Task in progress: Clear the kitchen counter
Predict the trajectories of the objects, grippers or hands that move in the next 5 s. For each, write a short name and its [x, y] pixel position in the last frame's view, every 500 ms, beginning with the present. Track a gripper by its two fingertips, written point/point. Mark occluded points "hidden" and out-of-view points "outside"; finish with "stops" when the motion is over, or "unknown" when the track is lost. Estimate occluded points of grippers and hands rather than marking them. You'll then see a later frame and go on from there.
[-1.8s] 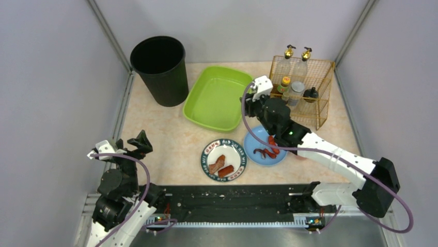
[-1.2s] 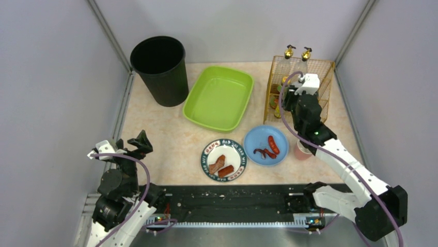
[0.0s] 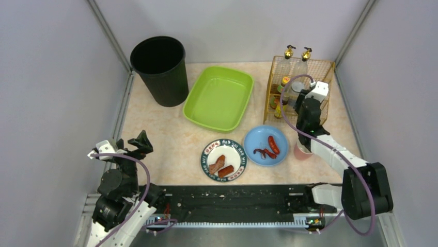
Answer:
robot's left gripper: [122, 139]/[143, 130] [122, 139]/[143, 130] [122, 139]/[143, 130] [122, 139]/[143, 130] [130, 136]/[152, 130] [159, 132]/[179, 131] [179, 143]/[196, 140] [193, 158]/[208, 154] [198, 165]/[211, 160] [203, 162]/[211, 158] [206, 159]/[207, 158]
robot's right gripper: [303, 96]/[311, 99] [299, 103]/[307, 106] [296, 103]/[309, 107] [297, 98]/[315, 104] [271, 104]/[289, 103] [246, 122]/[261, 115] [235, 136]/[249, 127] [238, 139]/[252, 130] [240, 140]/[255, 132] stops

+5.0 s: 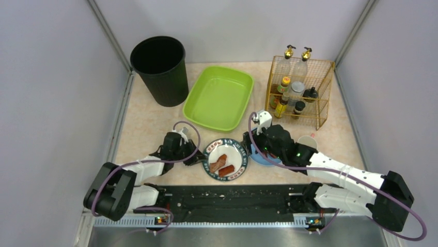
white plate with green lettered rim: [224, 159] [223, 158] [220, 160] [218, 158] [216, 134] [205, 91] [185, 55] [159, 36] [141, 36] [140, 51] [142, 46]
brown chicken wing: [218, 164] [216, 163] [213, 165] [211, 163] [210, 140] [201, 99] [183, 63] [160, 45] [145, 45] [150, 60] hidden
reddish-brown meat piece: [227, 171] [225, 169] [223, 171] [220, 169] [220, 147] [211, 104] [194, 65] [171, 45] [155, 45] [157, 59] hidden
robot's left gripper: [206, 159]/[207, 158] [204, 159]/[204, 158] [198, 163]/[198, 163] [198, 160]/[198, 160] [196, 138]/[196, 138] [185, 95]/[185, 95] [165, 63]/[165, 63] [141, 48]/[141, 48] [125, 46]/[125, 46] [126, 60]/[126, 60] [130, 58]/[130, 58]
robot's right gripper: [241, 143]/[255, 134] [241, 142]/[255, 134] [243, 141]/[257, 132] [245, 136]/[261, 127] [249, 129]/[266, 121] [247, 132]/[263, 123] [241, 134]/[256, 124] [238, 135]/[253, 125] stops

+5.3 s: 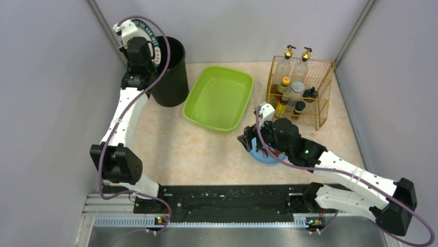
white plate with green lettered rim: [143, 42] [142, 37] [139, 26] [176, 49] [203, 78] [217, 92] [221, 94] [225, 91] stops
robot's left gripper: [132, 51]/[132, 51] [132, 45]/[132, 45] [124, 38]/[124, 38] [156, 59]/[157, 58] [186, 88]/[186, 88] [200, 99]/[201, 99] [205, 99]/[205, 99] [211, 95]/[211, 95] [211, 96]/[214, 93] [206, 106]/[217, 98] [204, 103]/[216, 97]
robot's right gripper: [238, 137]/[252, 127] [239, 136]/[253, 126] [244, 136]/[259, 126] [253, 131]/[272, 121] [259, 129]/[279, 120] [257, 128]/[278, 119] [257, 129]/[277, 120] [256, 130]/[276, 121] [256, 130]/[276, 121] stops

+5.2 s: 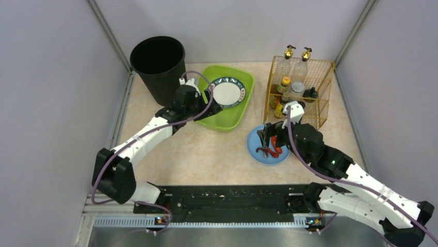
blue plate: [268, 145] [268, 145] [268, 145] [268, 145] [268, 145] [268, 145] [268, 145] [266, 148] [262, 151] [248, 159] [238, 144]
red sausage: [276, 145] [276, 145] [276, 145] [276, 145] [276, 145] [276, 145] [274, 147] [268, 154] [260, 161] [248, 169] [240, 154]
small red meat piece: [272, 153] [272, 153] [272, 153] [272, 153] [272, 153] [272, 153] [270, 154] [263, 158] [255, 163] [240, 171] [233, 157]
dark curved octopus tentacle: [262, 151] [262, 151] [262, 151] [262, 151] [262, 151] [262, 151] [260, 152] [255, 155] [247, 159] [232, 165] [225, 154]
robot's left gripper: [208, 113]/[221, 108] [214, 134]/[230, 132] [221, 154]/[236, 154] [232, 160]/[247, 159] [237, 158]/[252, 156] [244, 151]/[254, 148] [248, 149]/[253, 147] [250, 148]/[250, 148] [242, 153]/[242, 153] [227, 158]/[227, 158] [214, 143]/[214, 143]
robot's right gripper: [258, 130]/[279, 123] [258, 130]/[279, 123] [257, 128]/[279, 122] [261, 127]/[283, 122] [263, 128]/[285, 124] [264, 129]/[285, 124] stops

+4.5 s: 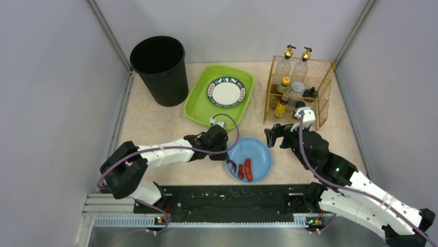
blue plate: [249, 160] [239, 147] [227, 110] [209, 73] [173, 42] [150, 35] [141, 41] [138, 45] [145, 41] [151, 36] [155, 36]
red sausage: [248, 170] [240, 157] [230, 120] [214, 82] [181, 52] [159, 43] [152, 48] [148, 53] [153, 51] [159, 50] [172, 61]
small red meat piece: [241, 172] [233, 160] [224, 124] [209, 88] [179, 58] [158, 50] [152, 54] [148, 59] [152, 57] hidden hidden
dark curved octopus tentacle: [232, 165] [225, 157] [215, 122] [200, 88] [170, 61] [152, 55] [146, 60] [143, 64] hidden hidden hidden
robot's left gripper: [228, 158]/[228, 158] [216, 145]/[216, 145] [203, 113]/[203, 113] [187, 79]/[187, 79] [154, 57]/[154, 57] [136, 55]/[136, 55] [130, 61]/[130, 61] [123, 63]/[123, 62] [131, 57]/[131, 56] [134, 47]/[134, 47] [140, 47]/[140, 47]
robot's right gripper: [266, 129]/[287, 125] [267, 129]/[288, 124] [265, 128]/[286, 124] [259, 129]/[279, 123] [253, 130]/[273, 124] [251, 130]/[270, 124] [250, 131]/[270, 125] [250, 132]/[269, 125] [250, 132]/[270, 125] [252, 134]/[271, 127] [252, 135]/[272, 129]

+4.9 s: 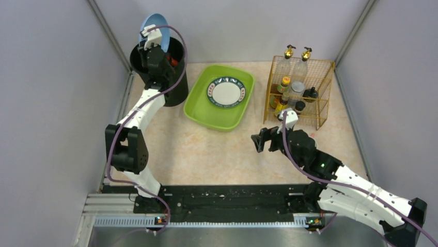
blue plate: [154, 37] [157, 34] [161, 29] [175, 25] [199, 39] [216, 67] [224, 82] [227, 79] [229, 75] [224, 80] [225, 86]
robot's left gripper: [139, 48]/[139, 48] [140, 44]/[140, 44] [141, 38]/[141, 38] [143, 32]/[143, 31] [178, 51]/[178, 51] [199, 81]/[199, 81] [206, 93]/[206, 93] [211, 89]/[211, 89] [212, 84]/[212, 84] [207, 89]/[207, 89] [205, 91]/[205, 91]
robot's right gripper: [252, 136]/[272, 129] [253, 135]/[272, 129] [253, 136]/[272, 129] [259, 135]/[278, 129] stops

